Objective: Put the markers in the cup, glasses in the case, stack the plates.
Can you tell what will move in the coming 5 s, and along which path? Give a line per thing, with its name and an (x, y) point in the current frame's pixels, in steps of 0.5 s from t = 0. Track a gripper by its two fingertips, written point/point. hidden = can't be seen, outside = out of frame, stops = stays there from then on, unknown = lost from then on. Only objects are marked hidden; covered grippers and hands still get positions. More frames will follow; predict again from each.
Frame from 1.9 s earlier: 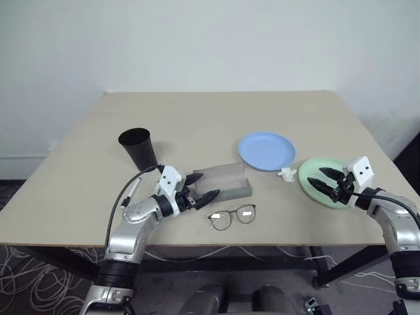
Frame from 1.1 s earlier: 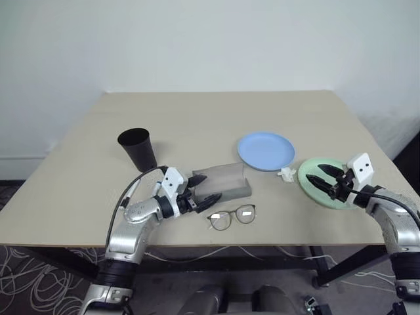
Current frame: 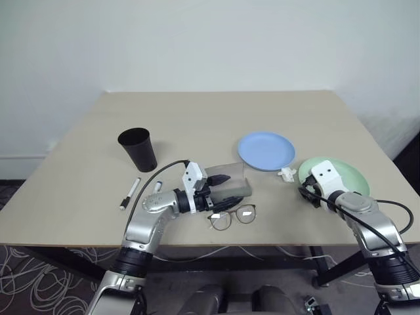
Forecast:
green plate: (334, 183) (333, 179) (328, 170) (283, 138) (267, 145) (264, 149) stops
crumpled white tissue: (287, 175) (287, 175) (287, 175) (287, 175) (287, 175) (287, 175) (287, 175) (287, 175) (285, 165) (279, 148) (274, 146)
left gripper: (231, 177)/(243, 197) (232, 178)/(245, 198) (233, 176)/(245, 197) (231, 172)/(244, 193) (227, 172)/(241, 192) (226, 171)/(241, 192) (228, 172)/(242, 192) (230, 173)/(243, 193) (228, 171)/(242, 191) (225, 168)/(239, 188) (221, 167)/(236, 186)
right gripper: (299, 188)/(308, 177) (299, 184)/(305, 179) (294, 177)/(299, 172) (263, 155)/(266, 152) (251, 159)/(254, 153) (259, 151)/(266, 138) (271, 167)/(284, 153) (279, 179)/(292, 164) (282, 169)/(288, 162) (276, 152)/(281, 145) (267, 151)/(277, 137)

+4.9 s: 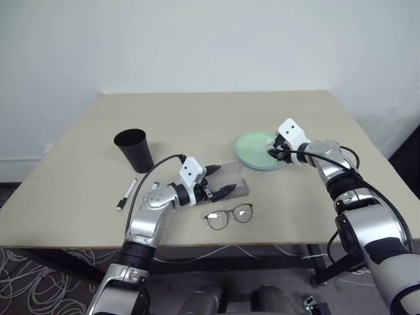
crumpled white tissue: (274, 144) (275, 154) stops
eyeglasses: (230, 217) (230, 217) (230, 217) (230, 217) (230, 217) (231, 216) (232, 212) (232, 194) (223, 179) (220, 182) (221, 186)
left gripper: (221, 166)/(236, 185) (220, 169)/(235, 188) (223, 180)/(232, 202) (228, 192)/(231, 216) (231, 200)/(230, 224) (233, 206)/(232, 217) (233, 206)/(232, 209) (232, 188)/(231, 191) (224, 174)/(223, 176) (221, 177)/(220, 179) (221, 177)/(220, 187)
right gripper: (268, 152)/(278, 138) (263, 150)/(276, 135) (262, 177)/(271, 161) (260, 198)/(266, 181) (259, 204)/(266, 186) (259, 206)/(266, 187) (261, 206)/(267, 187) (265, 203)/(272, 185) (264, 201)/(272, 183) (262, 201)/(270, 183) (260, 202)/(268, 184)

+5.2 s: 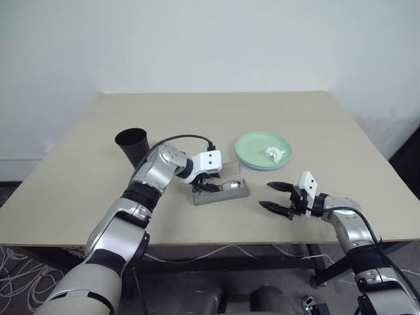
gray glasses case: (219, 184) (219, 184) (219, 187) (221, 192) stops
blue-capped marker: hidden hidden hidden hidden hidden (150, 201) (150, 201) (156, 199) (150, 158) (139, 116) hidden
left gripper: (220, 175)/(220, 190) (219, 157)/(220, 162) (219, 168)/(219, 171) (219, 184)/(220, 186) (172, 169)/(183, 174) (147, 180)/(172, 185) (150, 183)/(171, 187) (161, 180)/(166, 181) (154, 139)/(158, 140) (139, 100)/(144, 101) (135, 91)/(152, 97)
right gripper: (259, 202)/(266, 184) (257, 200)/(265, 181) (258, 195)/(266, 174) (257, 194)/(265, 174) (253, 196)/(261, 175) (252, 198)/(259, 177) stops

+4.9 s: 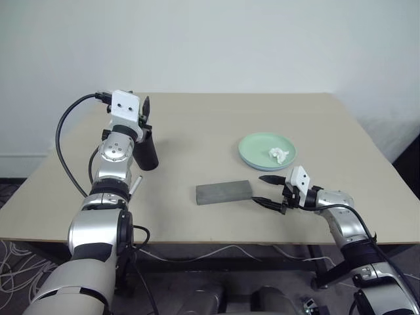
black-capped marker: (131, 192) (131, 192) (127, 193) (129, 193) (130, 193) (133, 192) hidden (135, 98) hidden hidden hidden
left gripper: (130, 91)/(148, 96) (154, 91)/(171, 98) (139, 143)/(161, 150) (120, 176)/(143, 181) (127, 176)/(146, 180) (136, 178)/(143, 179) (175, 141)/(179, 143) (144, 89)/(149, 90) (132, 87)/(143, 91) (125, 93)/(150, 102) (154, 109)/(173, 119)

